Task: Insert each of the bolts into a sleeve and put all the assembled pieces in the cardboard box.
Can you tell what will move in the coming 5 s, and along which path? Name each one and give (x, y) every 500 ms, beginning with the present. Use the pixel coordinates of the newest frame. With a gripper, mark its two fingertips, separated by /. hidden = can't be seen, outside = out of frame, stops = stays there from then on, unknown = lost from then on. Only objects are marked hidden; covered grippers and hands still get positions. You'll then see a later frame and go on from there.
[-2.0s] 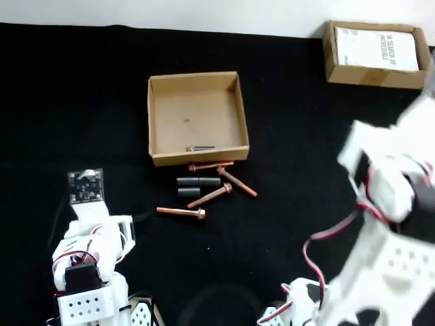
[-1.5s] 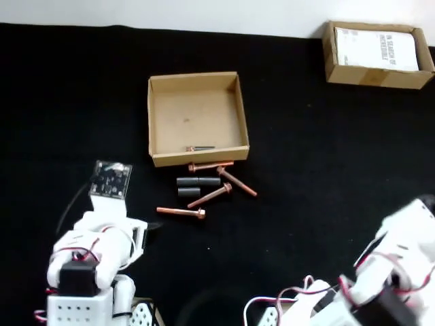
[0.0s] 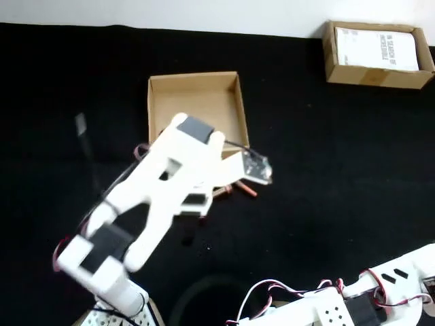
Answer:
copper bolt: (181, 213) (181, 213) (181, 213) (183, 211) (190, 206) hidden (209, 158) (194, 162) (221, 134) (257, 124) (278, 133)
black sleeve: hidden hidden hidden hidden hidden hidden (330, 175) (282, 180) (275, 172) stops
left gripper: (190, 205)/(188, 242) (191, 206)/(189, 234) (191, 208)/(190, 225) (193, 207)/(192, 216) (204, 195)/(204, 203) (220, 162)/(225, 169) (204, 158)/(215, 164) (189, 158)/(201, 166) (216, 129)/(229, 137) (252, 118)/(265, 127) (270, 128)/(285, 139)
right gripper: outside outside outside outside outside outside (320, 171)/(338, 176) (272, 180)/(290, 181) (265, 172)/(283, 173) stops

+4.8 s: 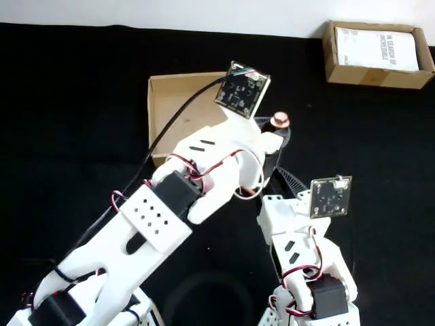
copper bolt: (278, 128) (279, 141) (280, 153) (281, 166) (288, 143) (253, 129) (228, 118) hidden hidden hidden hidden
black sleeve: (274, 169) (276, 170) (278, 170) (281, 170) (288, 146) (253, 130) hidden hidden hidden hidden hidden
left gripper: (273, 121)/(285, 130) (265, 138)/(284, 152) (258, 155)/(282, 174) (250, 172)/(280, 196) (160, 156)/(173, 165) (86, 164)/(92, 166) (72, 197)/(77, 197) stops
right gripper: (264, 169)/(281, 169) (267, 168)/(284, 169) (269, 168)/(287, 169) (271, 167)/(290, 169) (278, 143)/(296, 146) (246, 134)/(261, 130) (224, 124)/(233, 114) (213, 139)/(217, 129) (205, 145)/(209, 131) (194, 173)/(204, 157) (187, 192)/(200, 176)

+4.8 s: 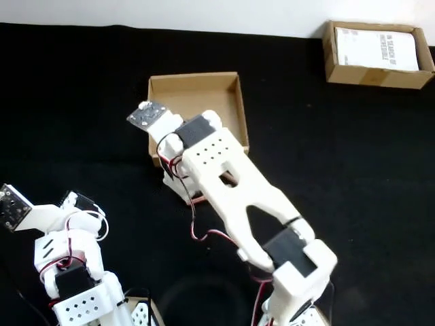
left gripper: (72, 194)/(77, 194) (72, 194)/(77, 194) (72, 194)/(77, 194) (72, 194)/(77, 194) (77, 197)/(83, 197) (90, 203)/(97, 203) (104, 209)/(111, 209) (131, 207)/(140, 211) (167, 201)/(180, 211) (203, 194)/(220, 210) (208, 190)/(219, 199)
right gripper: (187, 190)/(202, 173) (188, 195)/(197, 180) (188, 196)/(192, 186) (188, 183)/(194, 173) (221, 179)/(228, 173) (300, 188)/(310, 190) (379, 198)/(393, 208) outside outside outside outside

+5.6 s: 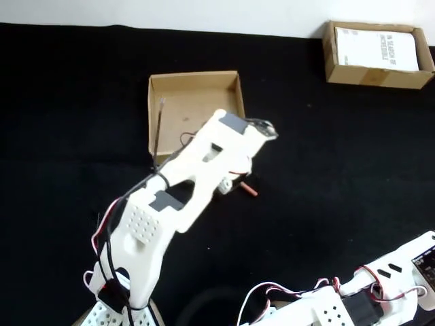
copper bolt: hidden (222, 190) (214, 173) (212, 154) (234, 130) (268, 126) (283, 149) (284, 172) (290, 178) (295, 163) (294, 126)
black sleeve: hidden hidden hidden (292, 181) (275, 192) (273, 190) (276, 189) (283, 188) (289, 185) (294, 167) (293, 130)
left gripper: (213, 188)/(220, 195) (225, 179)/(231, 186) (212, 171)/(220, 177) (205, 157)/(215, 163) (226, 131)/(240, 138) (262, 127)/(277, 134) (276, 151)/(291, 158) (270, 173)/(287, 181) (244, 187)/(264, 200) (194, 194)/(210, 206) (137, 177)/(143, 179)
right gripper: outside outside outside (282, 177)/(301, 179) (265, 190)/(285, 190) (262, 187)/(283, 186) (266, 186)/(286, 186) (272, 185)/(293, 185) (279, 180)/(299, 182) (283, 161)/(304, 163) (281, 126)/(304, 127)

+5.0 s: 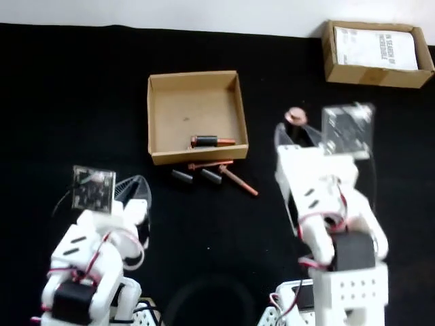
copper bolt: (294, 126) hidden hidden hidden hidden (221, 116) (211, 132) stops
black sleeve: (293, 130) hidden hidden hidden hidden (215, 113) (205, 131) stops
left gripper: (137, 177)/(143, 179) (113, 166)/(120, 168) (111, 170)/(118, 170) (111, 170)/(118, 170) (111, 170)/(118, 170) (111, 170)/(118, 170) (111, 170)/(118, 170) (111, 170)/(118, 170) (117, 172)/(123, 173) (126, 175)/(133, 177) (126, 177)/(138, 178)
right gripper: (281, 126)/(304, 127) (240, 121)/(254, 112) (220, 124)/(226, 114) (215, 126)/(223, 112) (209, 128)/(219, 110) (203, 177)/(219, 162) (203, 187)/(219, 171) (206, 184)/(216, 173) (232, 173)/(241, 165) (272, 158)/(285, 151) (336, 201)/(352, 204)

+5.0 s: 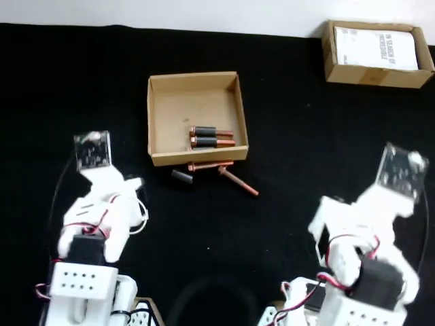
copper bolt: (238, 181) (238, 181) (238, 181) (238, 182) (237, 184) (234, 182) (232, 179) (233, 145) (233, 122) (227, 149) (262, 154)
black sleeve: hidden (364, 215) (364, 224) (366, 228) (368, 230) (372, 227) (376, 223) (348, 220) (324, 215) (320, 202) (304, 190)
left gripper: (126, 177)/(138, 178) (164, 183)/(185, 190) (197, 180)/(221, 183) (215, 179)/(234, 178) (222, 177)/(232, 175) (226, 174)/(234, 172) (228, 170)/(237, 170) (228, 140)/(240, 145) (226, 121)/(241, 130) (220, 147)/(234, 156) (255, 152)/(269, 160)
right gripper: (336, 201)/(352, 204) (354, 209)/(372, 218) (356, 218)/(372, 228) (357, 223)/(373, 233) (360, 225)/(375, 234) (363, 221)/(379, 231) (367, 217)/(384, 227) (337, 214)/(356, 221) (313, 208)/(334, 213) (309, 196)/(330, 200) (294, 185)/(314, 188)

